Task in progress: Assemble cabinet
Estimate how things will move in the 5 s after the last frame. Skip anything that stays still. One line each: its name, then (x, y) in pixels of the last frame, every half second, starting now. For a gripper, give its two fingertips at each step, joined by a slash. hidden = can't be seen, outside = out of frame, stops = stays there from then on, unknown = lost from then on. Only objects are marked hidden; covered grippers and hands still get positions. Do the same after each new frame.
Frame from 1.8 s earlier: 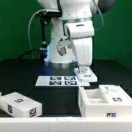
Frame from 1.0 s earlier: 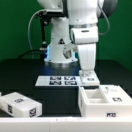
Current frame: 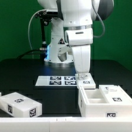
white cabinet door with handle: (85, 81) (88, 80) (89, 80) (87, 82) (87, 84) (89, 86) (93, 93) (94, 95) stops
gripper: (82, 78)/(82, 78) (83, 78)/(83, 77) (86, 78)/(85, 77) (84, 79)/(84, 79) (84, 82)/(84, 81) (85, 84)/(85, 83) (90, 92)/(90, 91) (91, 94)/(91, 93) (92, 96)/(90, 91) (84, 81)/(85, 71) (83, 82)/(84, 73)

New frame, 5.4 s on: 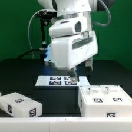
white cabinet door with handle: (94, 95) (94, 95) (94, 95) (94, 95) (94, 95) (94, 95) (94, 95) (94, 95) (94, 91) (95, 87) (99, 85)
white cabinet door with handle: (114, 94) (114, 94) (114, 94) (114, 94) (114, 94) (114, 94) (114, 94) (114, 94) (115, 91) (116, 87) (120, 86)
white cabinet body: (106, 102) (106, 102) (106, 102) (106, 102) (106, 102) (106, 102) (106, 102) (106, 102) (105, 99) (106, 95) (108, 92)
gripper: (77, 82)/(87, 73) (74, 81)/(94, 73) (76, 78)/(102, 74) (82, 79)/(108, 76) (83, 84)/(109, 81) (84, 92)/(110, 89) (86, 99)/(111, 95) (89, 98)/(108, 96) (94, 93)/(101, 92) (100, 72)/(108, 71) (99, 69)/(106, 68)

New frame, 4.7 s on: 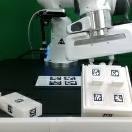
white cabinet door with handle: (96, 85) (100, 84) (98, 87) (95, 87) (94, 91) (93, 96) stops
white cabinet door with handle: (117, 86) (122, 85) (119, 87) (117, 87) (117, 92) (117, 98) (117, 99) stops
white cabinet body: (106, 93) (108, 91) (107, 91) (106, 88) (105, 91) (105, 94) stops
white cabinet top block: (20, 106) (20, 106) (20, 106) (20, 106) (20, 106) (20, 106) (20, 106) (20, 106) (20, 106) (20, 106) (22, 101)
gripper: (100, 73)/(107, 72) (100, 69)/(107, 68) (99, 69)/(106, 68) (99, 62)/(106, 61) (107, 64)/(112, 63) (100, 63)/(111, 61) (69, 62)/(96, 56) (34, 76)/(61, 68) (21, 83)/(49, 76) (6, 109)/(33, 100) (5, 112)/(31, 103)

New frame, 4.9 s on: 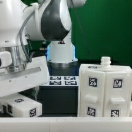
white cabinet door with handle: (92, 97) (92, 97) (92, 97) (92, 97) (92, 97) (92, 97) (93, 97) (95, 98) (95, 98) (100, 98) (101, 99)
white cabinet door with handle: (117, 99) (117, 99) (117, 99) (117, 99) (117, 99) (117, 99) (118, 99) (119, 99) (119, 99) (123, 99) (124, 99)
white cabinet body: (105, 94) (105, 94) (105, 94) (105, 94) (105, 94) (105, 94) (105, 94) (106, 95) (106, 95) (110, 95) (110, 95)
white cabinet top block: (20, 106) (30, 81) (40, 62) (61, 47) (91, 40) (107, 48) (110, 54) (111, 58) stops
gripper: (5, 112)/(31, 103) (13, 100)/(32, 95) (33, 56)/(54, 55) (41, 55)/(62, 53) (76, 39)/(100, 37) (93, 52)/(115, 50) (94, 59)/(115, 57) (94, 61)/(117, 59) (95, 61)/(117, 59) (100, 61)/(124, 60) (103, 61)/(125, 60)

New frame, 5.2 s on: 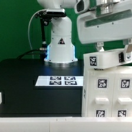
white cabinet top block: (110, 59) (111, 59) (111, 59) (111, 59) (111, 59) (111, 59) (111, 59) (111, 59) (111, 58) (112, 58) (113, 59)
gripper: (106, 61)/(123, 61) (109, 61)/(123, 62) (105, 42)/(130, 42) (101, 46)/outside (107, 47)/outside (113, 48)/(131, 43) (115, 50)/(116, 46) (123, 59)/(113, 54) (120, 59)/(114, 56) (116, 59)/(117, 56) (107, 59)/(125, 58)

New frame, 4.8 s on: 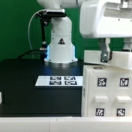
white cabinet door with handle: (123, 97) (123, 97) (124, 98) (126, 98) (126, 99) (124, 99) stops
white cabinet top block: (113, 59) (114, 59) (111, 60) (114, 59) (114, 59) (111, 60) (110, 60) stops
gripper: (110, 59)/(123, 57) (105, 59)/(126, 58) (100, 60)/(125, 59) (103, 59)/(124, 58) (105, 59)/(121, 57) (99, 53)/(126, 52) (100, 48)/(131, 48) (104, 50)/outside (112, 52)/outside (121, 52)/(123, 48) (126, 53)/(115, 48)

